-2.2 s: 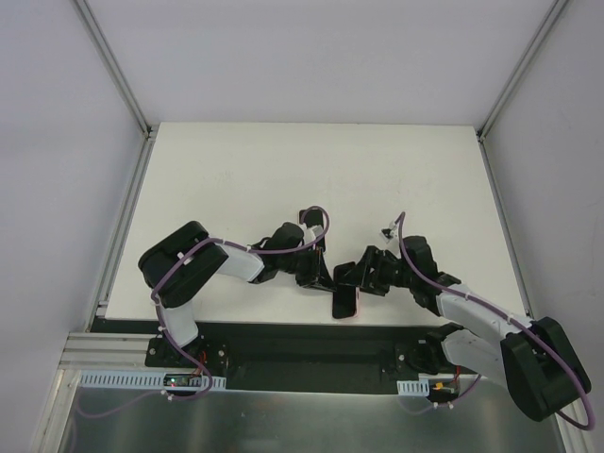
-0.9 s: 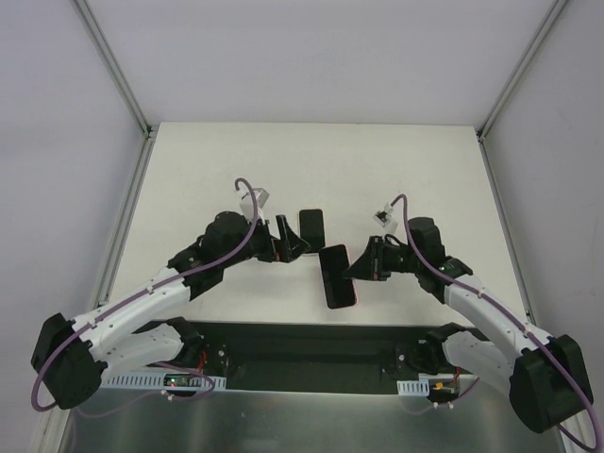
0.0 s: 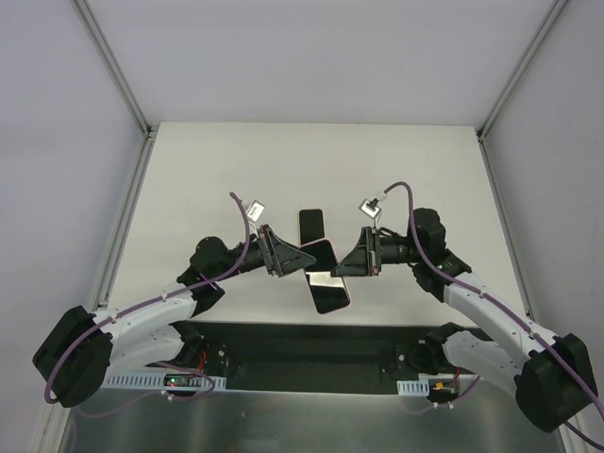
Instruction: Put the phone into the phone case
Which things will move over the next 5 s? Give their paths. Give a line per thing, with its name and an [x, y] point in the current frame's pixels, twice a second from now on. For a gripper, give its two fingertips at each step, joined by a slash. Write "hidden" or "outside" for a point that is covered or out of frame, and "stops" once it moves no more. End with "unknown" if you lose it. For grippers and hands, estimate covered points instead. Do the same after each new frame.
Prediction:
black phone: [326, 276] [325, 276] [324, 276] [324, 276] [323, 277] [323, 276] [322, 275] [321, 273] [317, 263] [319, 248] [321, 243]
pink phone case: [326, 276] [325, 276] [324, 276] [324, 276] [323, 277] [323, 276] [322, 275] [321, 273] [317, 263] [319, 248] [321, 243]
robot's right gripper: [331, 272]/[331, 272] [330, 272]/[331, 272] [329, 272]/[329, 272] [329, 273]/[329, 272] [329, 274]/[329, 273] [327, 273]/[327, 273] [327, 271]/[327, 271] [325, 269]/[325, 270] [321, 261]/[321, 262] [327, 241]/[327, 242] [326, 240]/[326, 241]

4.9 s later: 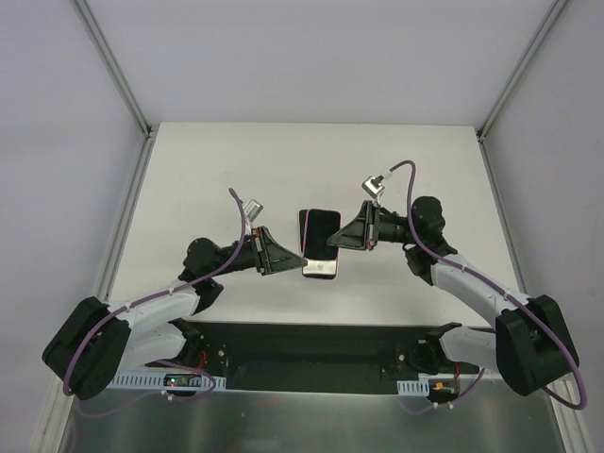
black phone: [321, 243] [319, 242] [318, 241] [318, 241] [317, 242] [316, 251] [316, 261] [316, 268] [318, 274] stops
pink phone case: [321, 243] [319, 242] [318, 241] [318, 241] [317, 242] [316, 251] [316, 261] [316, 268] [318, 274] stops
robot's right gripper: [326, 240]/[326, 241] [327, 239]/[327, 240] [323, 235]/[322, 236] [322, 235]/[322, 236] [322, 237]/[321, 239] [320, 259]/[319, 261] [320, 262]/[319, 264] [321, 264]/[321, 264] [324, 271]/[324, 270] [325, 275]/[326, 275] [324, 270]/[325, 270]

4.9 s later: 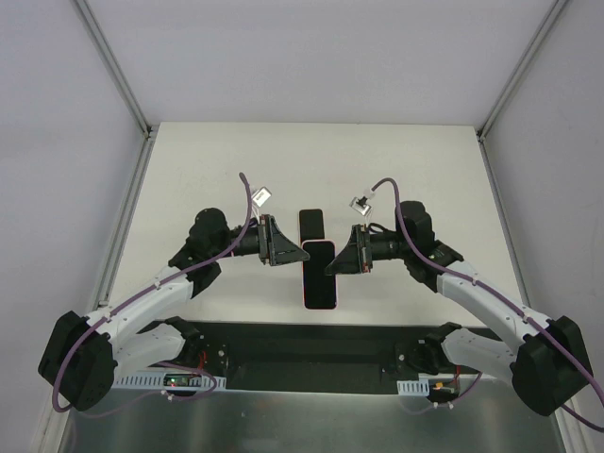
black phone: [319, 275] [318, 266] [319, 263] [320, 263] [318, 258] [318, 259] [317, 267] [316, 274] stops
pink phone case: [319, 275] [318, 266] [319, 263] [320, 263] [318, 258] [318, 259] [317, 267] [316, 274] stops
robot's left gripper: [305, 251]/[309, 254] [306, 263]/[308, 265] [313, 261]/[313, 262] [311, 260]/[312, 261] [311, 257]/[311, 258] [309, 257]/[310, 257] [312, 260]/[312, 260] [312, 275]/[312, 276] stops
robot's right gripper: [325, 271]/[325, 271] [323, 259]/[323, 259] [324, 257]/[324, 257] [328, 276]/[329, 274] [327, 281]/[328, 279] [323, 282]/[324, 282] [322, 283]/[323, 283] [327, 263]/[332, 261] [332, 258]/[332, 257] [333, 255]/[335, 255] [331, 255]/[344, 255]

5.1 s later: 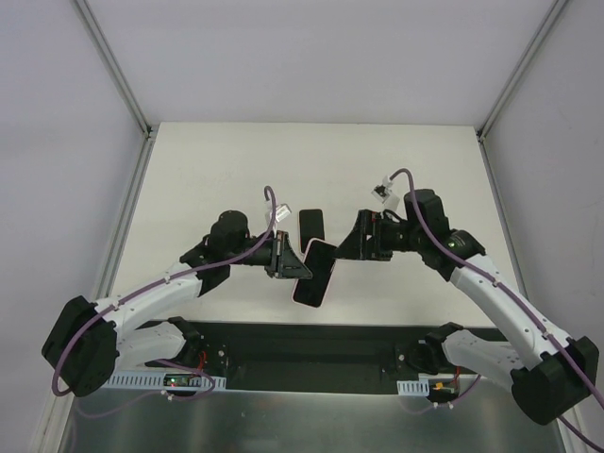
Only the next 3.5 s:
black phone: [315, 273] [280, 232] [280, 226] [279, 231] [276, 235] stops
pink phone case: [315, 273] [280, 232] [280, 226] [279, 231] [276, 235] stops
robot's left gripper: [311, 272]/[312, 272] [278, 232]/[279, 231] [279, 224]/[279, 223] [273, 236]/[279, 232] [255, 225]/[274, 217] [243, 205]/[264, 210] [251, 236]/[267, 247] [250, 235]/[266, 247]
robot's right gripper: [334, 254]/[352, 255] [348, 258]/[371, 258] [355, 262]/[379, 260] [357, 263]/[382, 260] [359, 261]/[386, 257] [367, 253]/[395, 253] [381, 245]/[409, 247] [383, 244]/[413, 247]

